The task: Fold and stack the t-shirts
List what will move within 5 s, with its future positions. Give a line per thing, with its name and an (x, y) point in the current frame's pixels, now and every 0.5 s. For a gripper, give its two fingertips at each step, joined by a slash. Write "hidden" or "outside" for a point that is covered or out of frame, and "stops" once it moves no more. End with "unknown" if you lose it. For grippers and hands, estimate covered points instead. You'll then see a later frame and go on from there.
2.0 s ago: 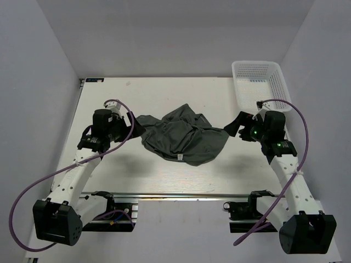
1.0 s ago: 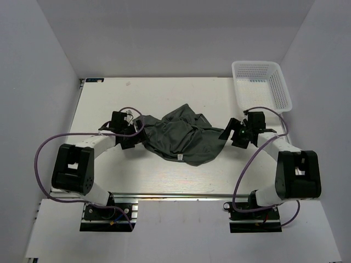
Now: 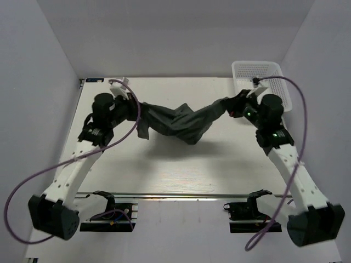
dark grey t-shirt: (180, 121) (185, 106) (190, 112) (193, 100) (191, 106) (188, 119) (188, 119) (188, 119) (187, 117) (187, 115) (186, 128)
robot's left gripper: (148, 107)/(148, 107) (126, 79)/(126, 79) (106, 69)/(106, 69) (143, 53)/(143, 53) (113, 76)/(123, 73) (117, 130)/(134, 124) (133, 156)/(148, 152) (150, 160)/(163, 159) (156, 161)/(156, 161) (157, 147)/(157, 147) (149, 177)/(153, 178)
robot's right gripper: (222, 100)/(222, 100) (267, 70)/(267, 70) (308, 58)/(308, 58) (249, 45)/(249, 45) (268, 66)/(268, 66) (231, 136)/(248, 141) (225, 142)/(241, 146) (221, 147)/(236, 152) (220, 143)/(221, 143) (226, 121)/(226, 121) (244, 143)/(245, 143)

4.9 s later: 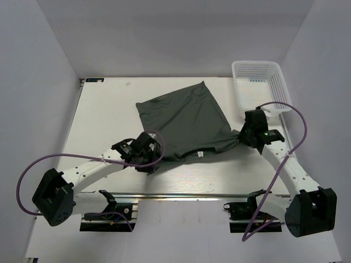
dark grey t-shirt: (185, 127) (192, 133) (196, 136) (196, 136) (176, 144) (166, 148) stops
robot's left gripper: (151, 172)/(153, 172) (145, 167)/(163, 170) (162, 124)/(179, 126) (150, 124)/(166, 124) (131, 160)/(147, 155) (130, 153)/(147, 147) (131, 145)/(147, 140) (124, 148)/(140, 142) (120, 147)/(135, 141) stops
robot's right gripper: (241, 138)/(242, 138) (252, 137)/(270, 146) (227, 145)/(244, 150) (219, 154)/(235, 158) (211, 129)/(225, 132) (203, 128)/(217, 128) (197, 160)/(208, 160) (200, 159)/(200, 159) (225, 155)/(231, 156) (216, 157)/(226, 158) (214, 163)/(214, 163)

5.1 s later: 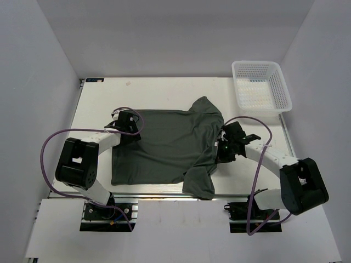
dark grey t-shirt: (167, 147) (171, 147) (173, 147) (173, 147) (175, 130) (176, 119) stops
robot's left gripper: (120, 145)/(135, 139) (120, 145)/(135, 139) (121, 139)/(136, 134) (124, 130)/(140, 127) (131, 120)/(146, 118) (130, 110)/(145, 108) (117, 144)/(133, 137) (117, 150)/(132, 142) (123, 149)/(131, 144) (124, 149)/(131, 145) (127, 149)/(127, 149)
robot's right gripper: (216, 162)/(216, 162) (240, 164)/(240, 164) (228, 146)/(244, 150) (210, 141)/(224, 142) (207, 121)/(221, 123) (207, 96)/(222, 95) (206, 148)/(220, 148) (209, 155)/(220, 157) (212, 155)/(215, 156) (214, 157)/(216, 157) (220, 158)/(220, 158)

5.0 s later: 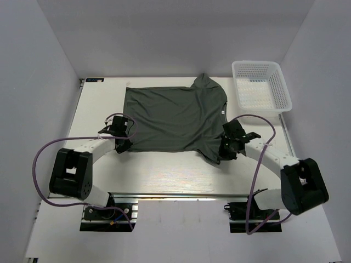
dark grey t-shirt: (178, 118) (179, 127) (180, 130) (180, 124) stops
robot's left gripper: (127, 149)/(127, 149) (125, 157)/(125, 157) (129, 151)/(129, 151) (128, 133)/(128, 133) (128, 123)/(128, 123) (120, 118)/(134, 110) (128, 130)/(142, 123) (129, 133)/(143, 127) (128, 133)/(142, 127) (128, 133)/(142, 128) (124, 137)/(139, 131)
robot's right gripper: (219, 158)/(219, 158) (224, 168)/(224, 168) (219, 157)/(219, 157) (220, 133)/(220, 133) (222, 121)/(222, 121) (215, 110)/(227, 112) (202, 126)/(214, 127) (199, 125)/(210, 127) (195, 102)/(206, 104) (206, 123)/(218, 125) (213, 135)/(225, 141)

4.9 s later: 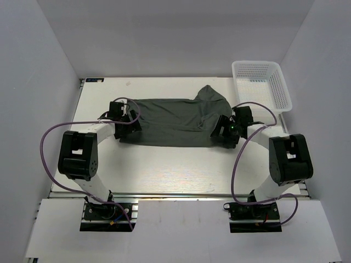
dark grey t-shirt: (179, 121) (179, 124) (180, 134) (181, 139) (181, 139) (181, 139) (181, 139) (181, 139) (181, 140) (181, 144) (181, 148)
robot's left gripper: (125, 136)/(140, 130) (123, 139)/(137, 133) (124, 152)/(138, 145) (122, 143)/(137, 136) (117, 131)/(132, 123) (120, 126)/(132, 120) (127, 123)/(128, 122) (127, 125)/(127, 125) (124, 121)/(124, 121) (123, 120)/(123, 120) (122, 137)/(122, 137)
robot's right gripper: (212, 136)/(224, 141) (219, 138)/(231, 145) (221, 150)/(232, 156) (222, 145)/(235, 151) (214, 105)/(228, 109) (206, 97)/(220, 98) (201, 100)/(209, 100) (208, 104)/(208, 104) (218, 111)/(218, 111) (224, 116)/(224, 116) (228, 129)/(228, 129)

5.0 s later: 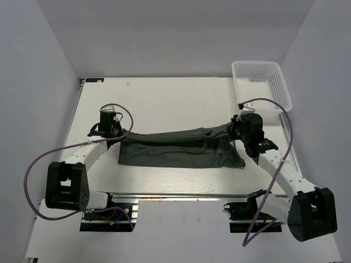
robot's left gripper: (122, 136)/(122, 136) (110, 150)/(122, 140) (125, 137)/(139, 129) (132, 145)/(146, 140) (126, 151)/(140, 145) (122, 149)/(138, 142) (122, 138)/(137, 130) (132, 146)/(146, 139) (148, 164)/(161, 160) (154, 182)/(168, 183) (149, 152)/(166, 153)
robot's right gripper: (228, 128)/(228, 128) (220, 154)/(235, 156) (211, 138)/(226, 139) (199, 148)/(211, 148) (200, 161)/(209, 159) (205, 142)/(218, 142) (201, 150)/(217, 149) (202, 150)/(218, 150) (196, 127)/(211, 127) (192, 111)/(205, 104) (193, 131)/(207, 132)

